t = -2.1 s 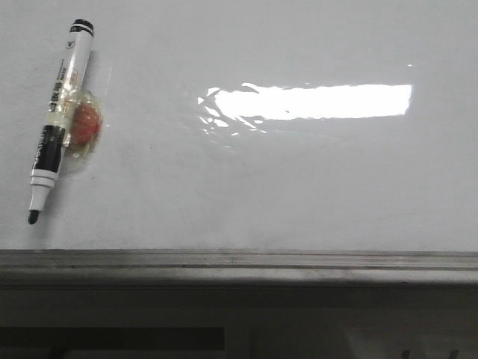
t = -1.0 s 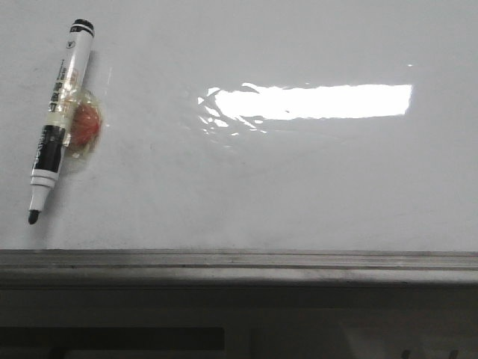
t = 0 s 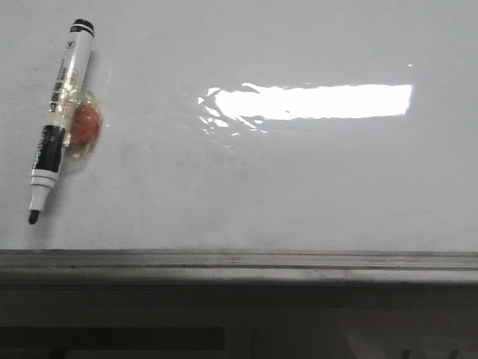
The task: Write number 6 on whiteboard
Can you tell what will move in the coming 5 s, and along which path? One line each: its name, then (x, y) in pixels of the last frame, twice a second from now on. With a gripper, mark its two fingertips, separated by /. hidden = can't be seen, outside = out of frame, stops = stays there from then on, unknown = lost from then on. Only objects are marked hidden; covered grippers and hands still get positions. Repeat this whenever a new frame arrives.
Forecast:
whiteboard marker with red magnet: (66, 117) (66, 117) (66, 117) (66, 117) (66, 117) (66, 117) (66, 117) (66, 117) (66, 117) (70, 114) (76, 111)
left black gripper: outside outside outside outside outside outside (2, 66)/(0, 111) (16, 88)/(7, 127) (57, 139)/(43, 148) (70, 159)/(56, 155) (77, 164)/(62, 154)

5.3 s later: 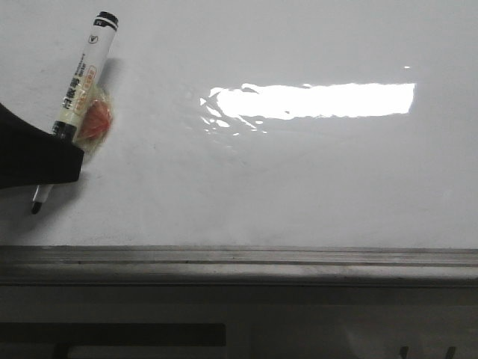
whiteboard marker with red magnet: (79, 108) (72, 113) (71, 117) (88, 120) (106, 123) (121, 126) (131, 130) (141, 135) (143, 139) (154, 94) (175, 59)
left black gripper: (81, 166)/(66, 154) (71, 174)/(57, 161) (59, 183)/(48, 168) (67, 195)/(57, 173) (76, 207)/(65, 178) (84, 218)/(74, 183) (91, 222)/(81, 183) (98, 226)/(89, 183) (101, 235)/(93, 181) outside outside
right black gripper: outside outside outside outside outside (370, 73)/(400, 78) (275, 88)/(309, 92) (180, 103)/(218, 107) (141, 111)/(178, 115) (158, 62)/(189, 71) (181, 34)/(208, 41)

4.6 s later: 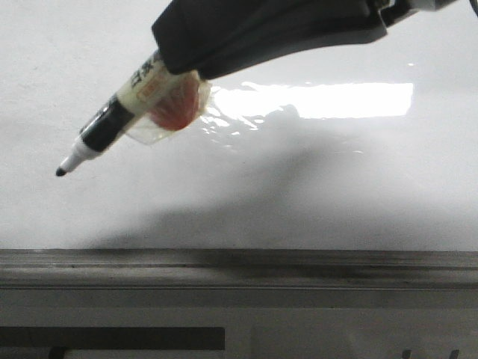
whiteboard marker with red magnet: (157, 85) (179, 53) (202, 22) (205, 68) (211, 87) (195, 88) (177, 81) (165, 77) (172, 84) (161, 81) (93, 67)
left black gripper: outside outside outside outside outside outside outside (164, 149)/(141, 104) (153, 156)/(139, 124) (141, 154)/(128, 127) (75, 139)/(65, 119)
right black gripper: (162, 51)/(192, 61) (186, 30)/(212, 36) (211, 8)/(232, 10) (212, 39)/(234, 50) (219, 61)/(241, 69) (203, 60)/(227, 69) (187, 46)/(214, 56) (176, 37)/(206, 48) (185, 48)/(214, 55) (186, 46)/(214, 53) (190, 44)/(212, 50)

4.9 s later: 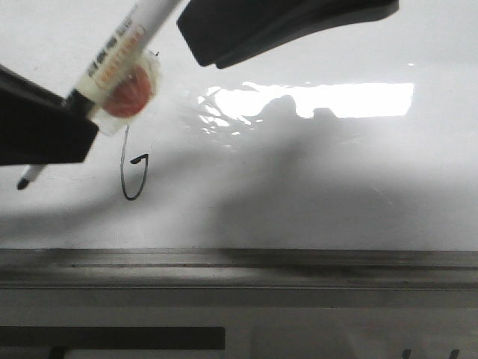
whiteboard marker with red magnet: (111, 69) (20, 60) (40, 126) stops
left black gripper: (90, 144)/(79, 122) (18, 120)/(9, 107) (45, 168)/(32, 155) (57, 156)/(30, 166) (53, 124)/(9, 152) outside outside outside outside outside outside

